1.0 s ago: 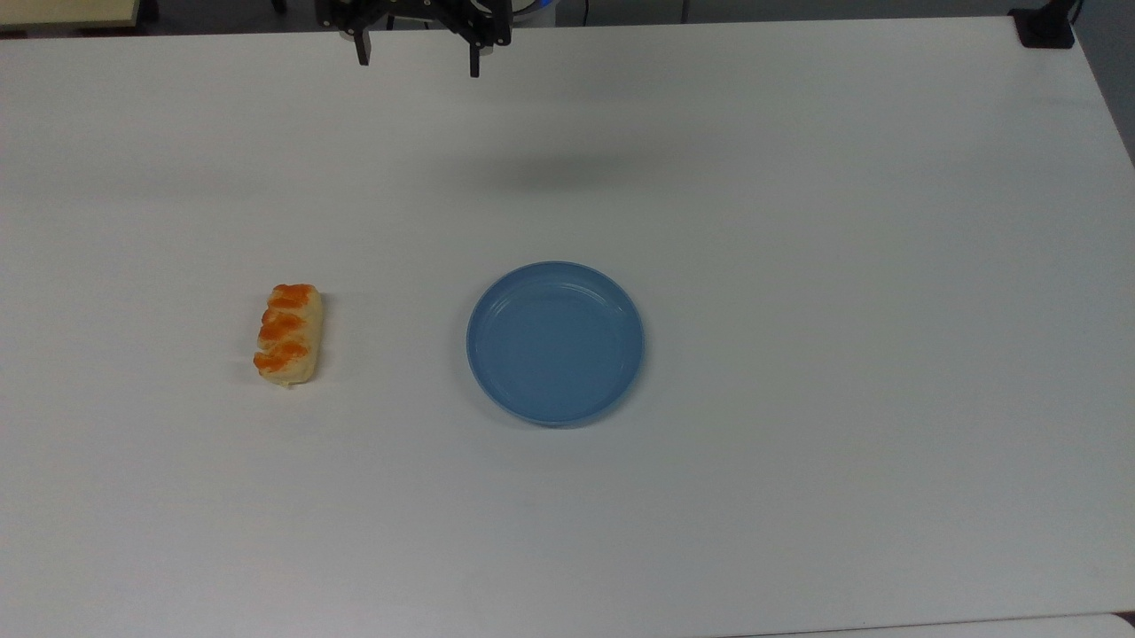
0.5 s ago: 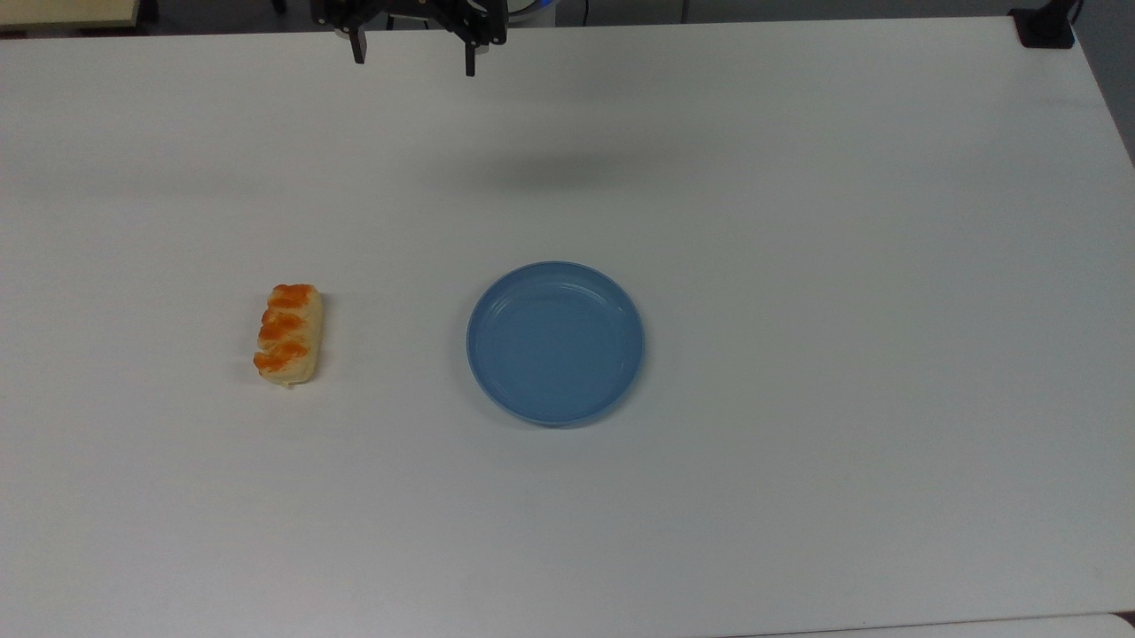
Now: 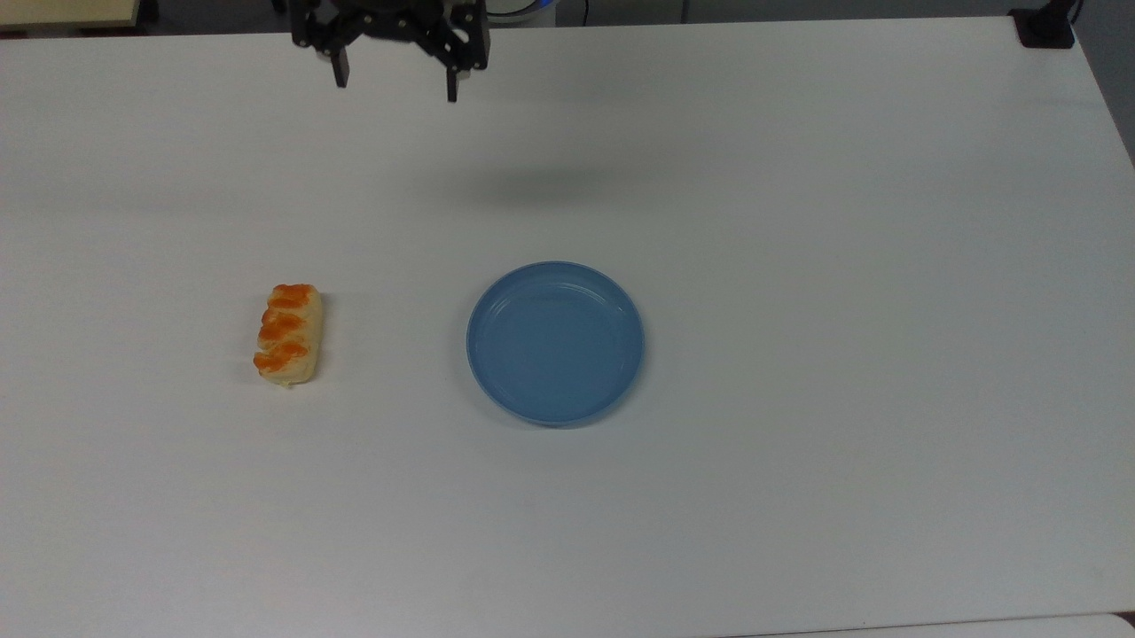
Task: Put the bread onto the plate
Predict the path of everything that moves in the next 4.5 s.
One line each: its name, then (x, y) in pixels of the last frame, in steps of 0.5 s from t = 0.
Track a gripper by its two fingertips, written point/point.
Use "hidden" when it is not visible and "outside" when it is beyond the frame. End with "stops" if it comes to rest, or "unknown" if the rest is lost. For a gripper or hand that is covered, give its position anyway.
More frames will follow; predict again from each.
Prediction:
golden bread loaf: (289, 335) (289, 335) (289, 335) (289, 335) (297, 338) (345, 354) (490, 343) (557, 345) stops
gripper: (350, 78)/(449, 91) (275, 199)/(365, 218) (232, 297)/(310, 314) (241, 317)/(320, 333) (258, 336)/(322, 349) (311, 355)/(344, 360) (473, 345)/(508, 348) (553, 347)/(589, 347) (526, 345)/(598, 347) (486, 230)/(576, 235)

